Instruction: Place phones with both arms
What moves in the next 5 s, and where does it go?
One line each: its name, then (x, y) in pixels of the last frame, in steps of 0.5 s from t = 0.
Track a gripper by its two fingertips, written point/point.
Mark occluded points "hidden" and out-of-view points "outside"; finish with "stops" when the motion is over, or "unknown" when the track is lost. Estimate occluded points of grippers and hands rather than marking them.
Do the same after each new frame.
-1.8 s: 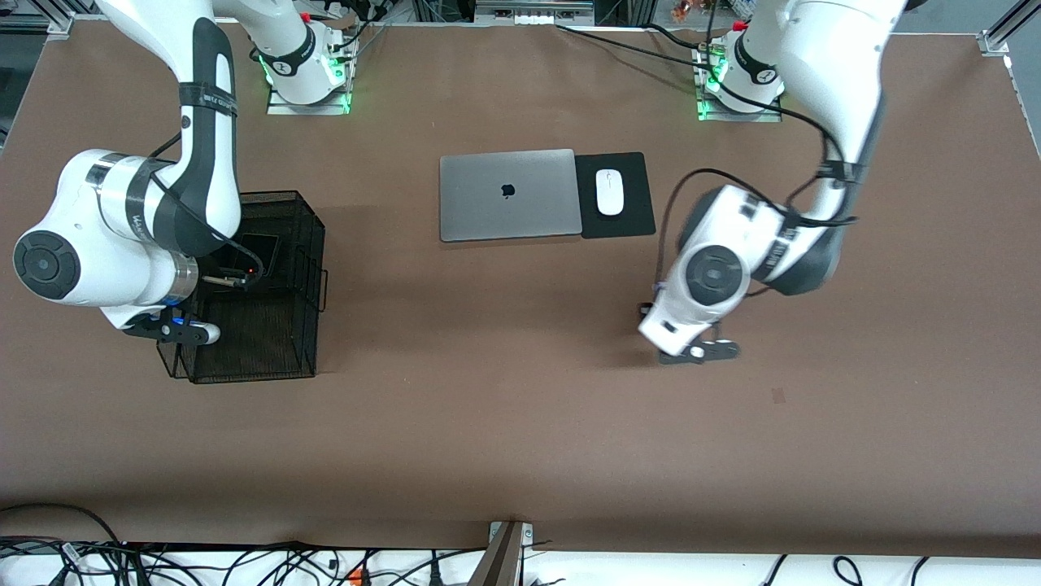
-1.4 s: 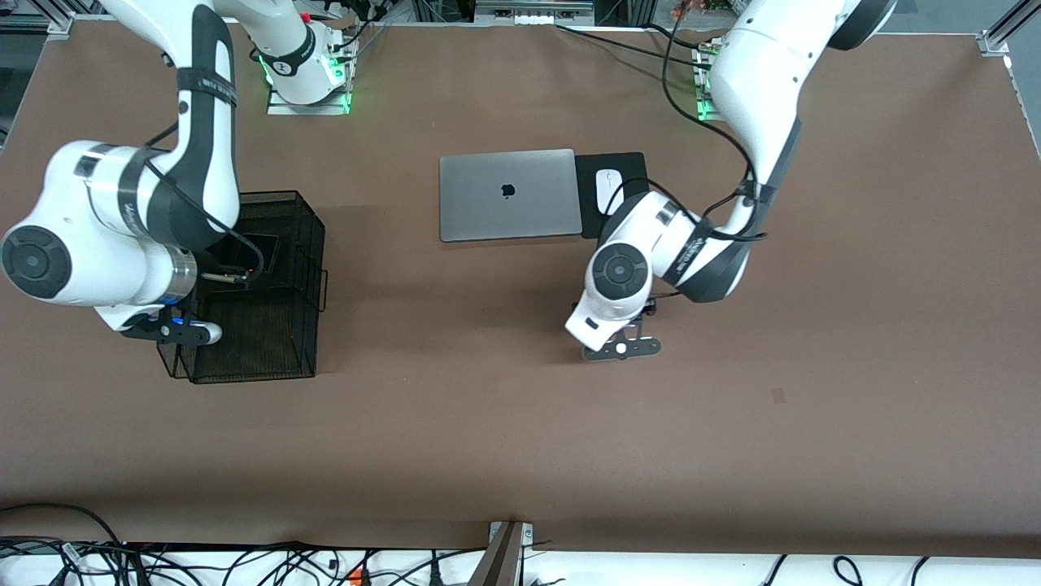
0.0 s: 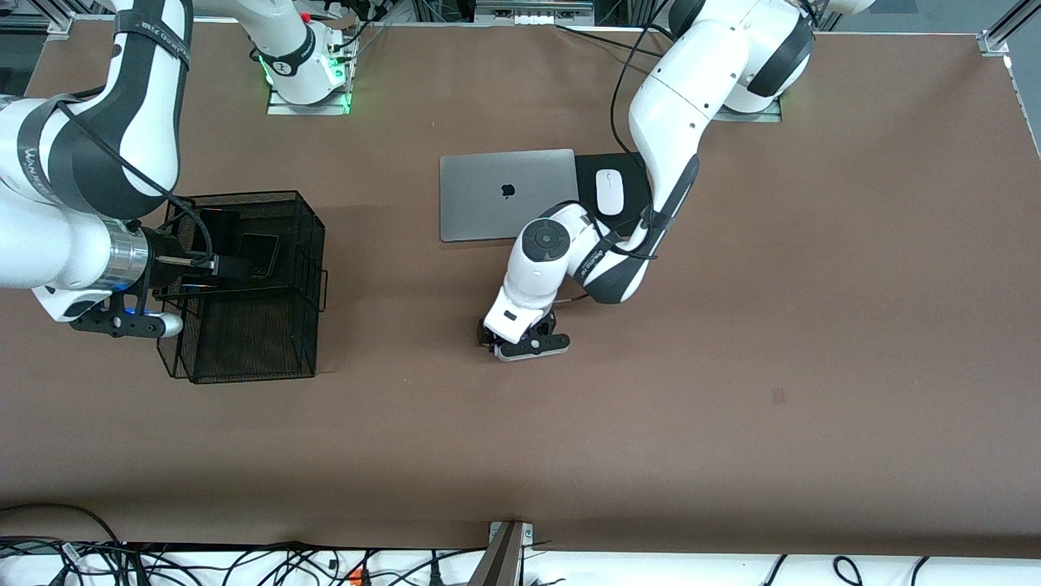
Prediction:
robot's left gripper: (491, 345)/(527, 340) (491, 350)/(531, 342) (498, 349)/(540, 341) (542, 359)/(587, 355) (632, 362)/(682, 364) (729, 358)/(783, 365) (852, 348)/(912, 358) (880, 306)/(946, 315) (864, 256)/(934, 266) (882, 219)/(958, 228) (893, 185)/(972, 193)
robot's right gripper: (195, 265)/(247, 271) (195, 265)/(247, 270) (196, 265)/(248, 270) (207, 265)/(258, 270) (275, 270)/(327, 278) (426, 303)/(476, 300) (488, 314)/(532, 305) (487, 321)/(528, 309) (492, 327)/(532, 314) stops

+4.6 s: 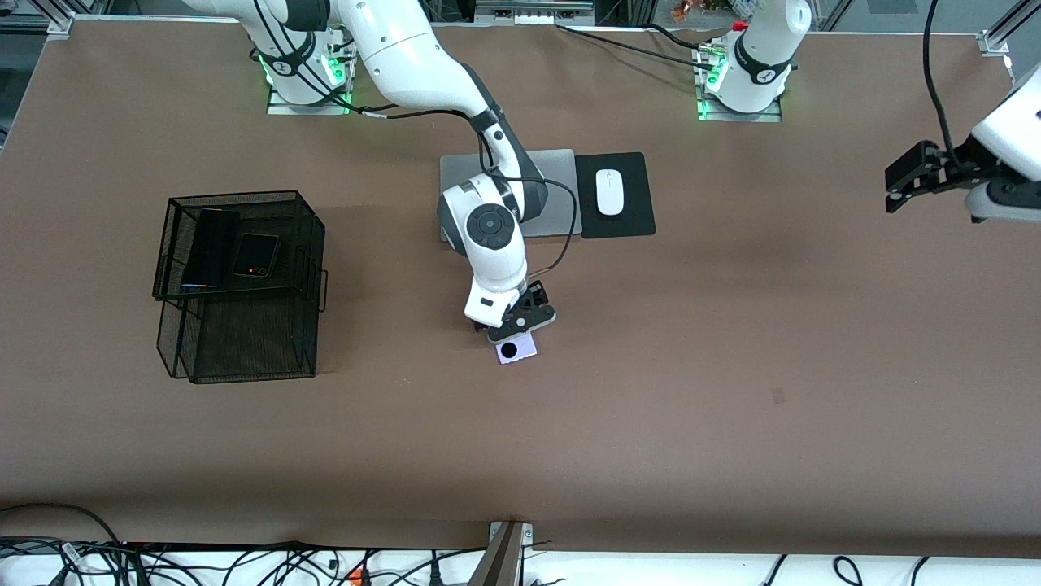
lavender folded phone: (514, 340) (514, 340) (514, 340) (514, 340) (515, 341) (516, 342) (498, 347) (367, 330) (262, 328) (244, 332) (241, 335)
robot's left gripper: (889, 208)/(966, 217) (894, 179)/(973, 186) (897, 168)/(977, 174) (880, 166)/(958, 169) (860, 182)/(934, 187) (834, 229)/(901, 230) (792, 224)/(858, 223) (846, 232)/(916, 236) (895, 246)/(966, 250) (885, 264)/(953, 267) (883, 256)/(956, 259)
robot's right gripper: (492, 330)/(531, 314) (491, 331)/(530, 315) (491, 333)/(530, 316) (491, 338)/(529, 319) (491, 344)/(528, 325) (496, 347)/(528, 330) (477, 349)/(511, 333) (336, 327)/(383, 318) (226, 314)/(274, 307) (209, 316)/(252, 311) (213, 323)/(255, 318)

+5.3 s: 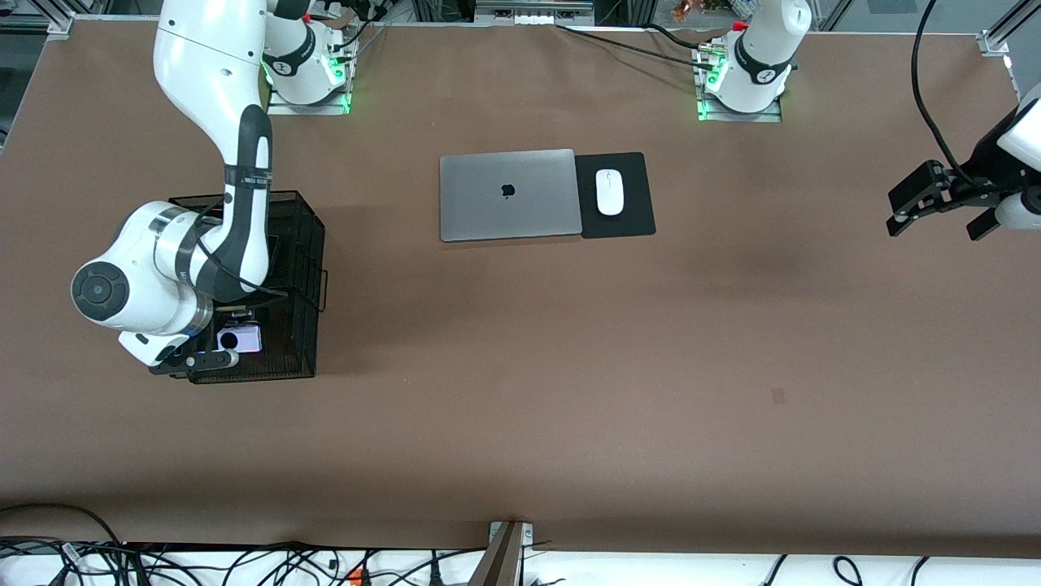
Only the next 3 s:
robot's left gripper: (891, 231)/(965, 234) (880, 233)/(951, 236) (875, 238)/(945, 240) (870, 242)/(939, 245) (862, 246)/(930, 248) stops
robot's right gripper: (218, 326)/(259, 322) (217, 329)/(263, 324) (202, 329)/(250, 324) (150, 305)/(199, 302) (146, 281)/(192, 288) (125, 254)/(181, 262) (121, 255)/(176, 263)

